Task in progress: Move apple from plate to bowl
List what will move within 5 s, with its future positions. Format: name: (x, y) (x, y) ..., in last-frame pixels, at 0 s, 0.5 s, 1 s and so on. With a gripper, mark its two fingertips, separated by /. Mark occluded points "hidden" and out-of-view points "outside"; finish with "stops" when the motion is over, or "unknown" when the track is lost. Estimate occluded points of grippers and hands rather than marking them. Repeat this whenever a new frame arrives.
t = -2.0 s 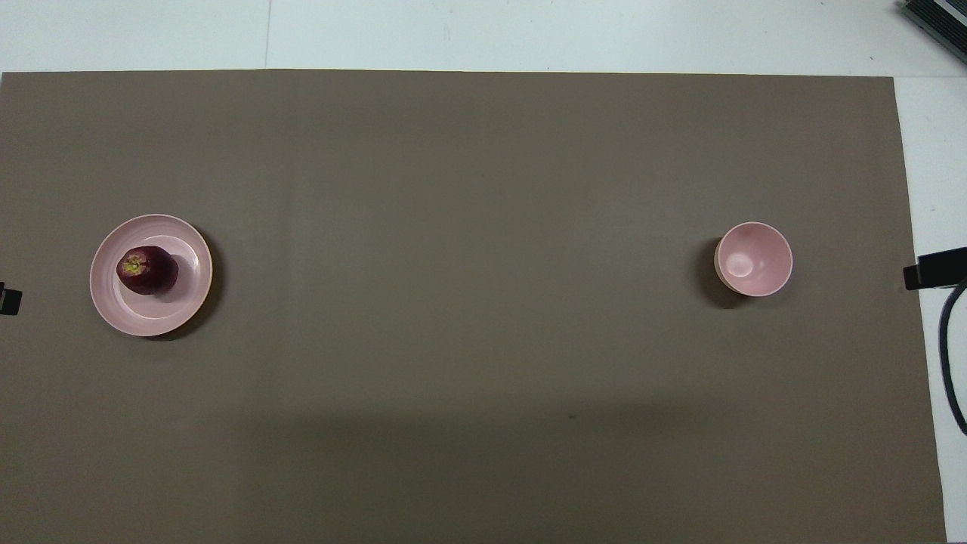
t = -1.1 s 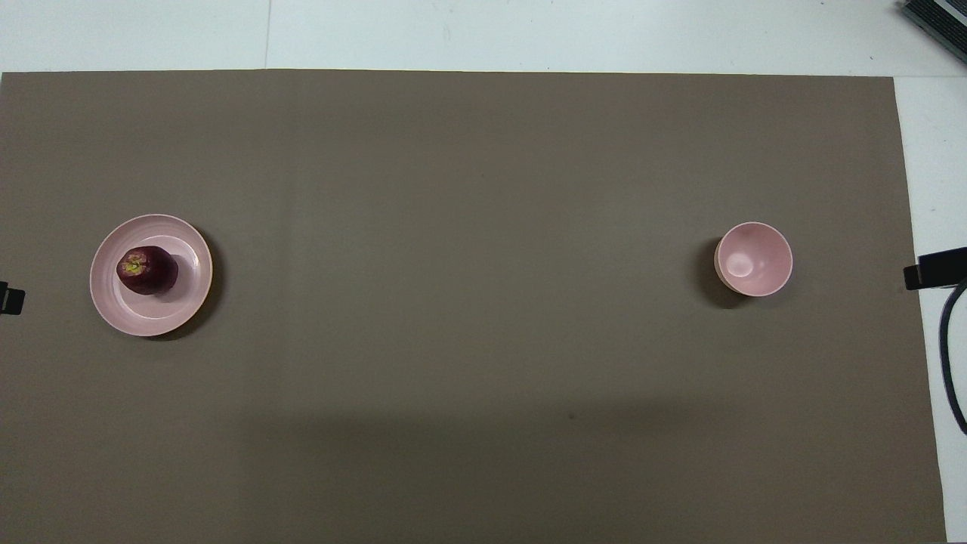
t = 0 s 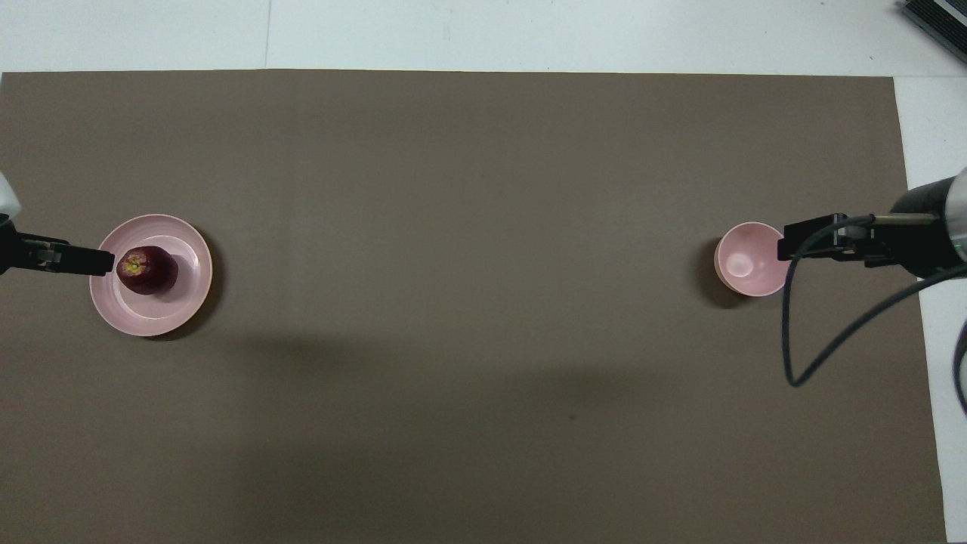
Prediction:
dark red apple: (147, 270) (147, 270) (147, 270) (147, 270) (150, 269) (162, 267) (227, 259) (347, 238) (386, 224) (406, 227) (428, 237)
robot's left gripper: (105, 261)/(31, 247) (119, 266)/(56, 253) (157, 272)/(99, 260) (168, 265)/(113, 255) (163, 263)/(125, 256) (194, 254)/(157, 249) (286, 249)/(253, 254) (357, 214)/(325, 228) (394, 201)/(361, 218) (429, 214)/(394, 232) (439, 215)/(402, 234)
robot's right gripper: (856, 257)/(774, 249) (763, 251)/(690, 234) (662, 245)/(597, 216) (588, 241)/(530, 205) (510, 240)/(466, 185) (469, 248)/(437, 181) (424, 257)/(415, 177) (422, 264)/(421, 183) (423, 278)/(421, 200) stops

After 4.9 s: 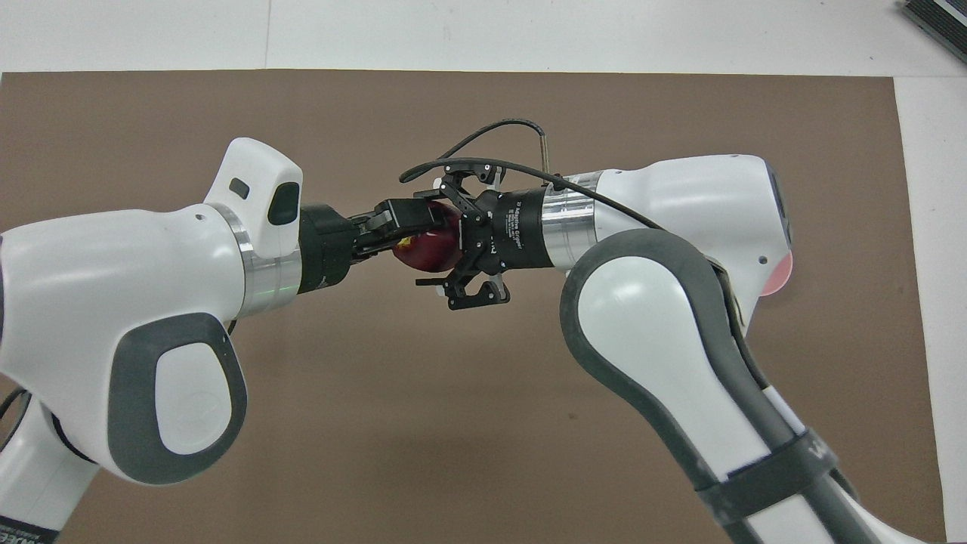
dark red apple: (428, 237) (429, 237) (425, 237) (425, 239) (426, 240) (450, 257) (537, 277) (653, 284) (741, 275) (811, 260) (789, 239)
robot's left gripper: (440, 215)/(404, 234) (437, 216)/(400, 235) (436, 213)/(395, 236) (430, 204)/(377, 234) (357, 220)/(299, 244) (275, 237)/(211, 250) (195, 233)/(121, 233) (132, 231)/(47, 224) (69, 250)/outside (70, 259)/outside (78, 272)/outside
robot's right gripper: (422, 277)/(420, 200) (419, 271)/(417, 205) (418, 272)/(415, 206) (418, 272)/(416, 207) (418, 275)/(414, 211) (438, 290)/(425, 228) (552, 308)/(518, 256) (686, 295)/(641, 258) (812, 267)/(760, 251) (823, 235)/(771, 234) (797, 233)/(748, 236)

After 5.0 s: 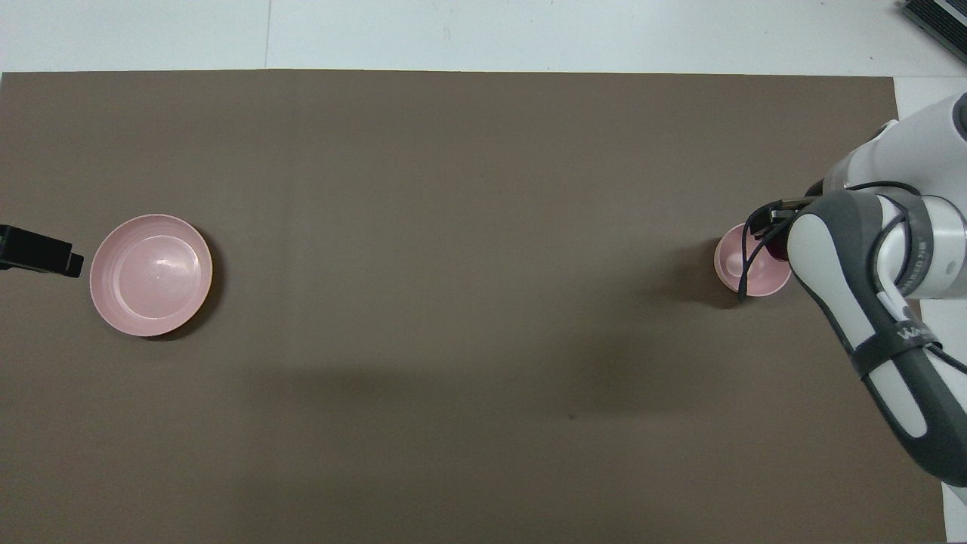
dark red apple: (789, 239) (776, 239) (762, 251) (754, 257) stops
robot's right gripper: (797, 233)/(748, 236) (785, 247)/(738, 251) (782, 251)/(736, 256) (777, 254)/(733, 259) (774, 256)/(730, 260) (776, 255)/(729, 260) (780, 254)/(727, 260) (798, 234)/(741, 240) (858, 231)/(788, 228) (950, 257)/(865, 251) outside/(888, 261)

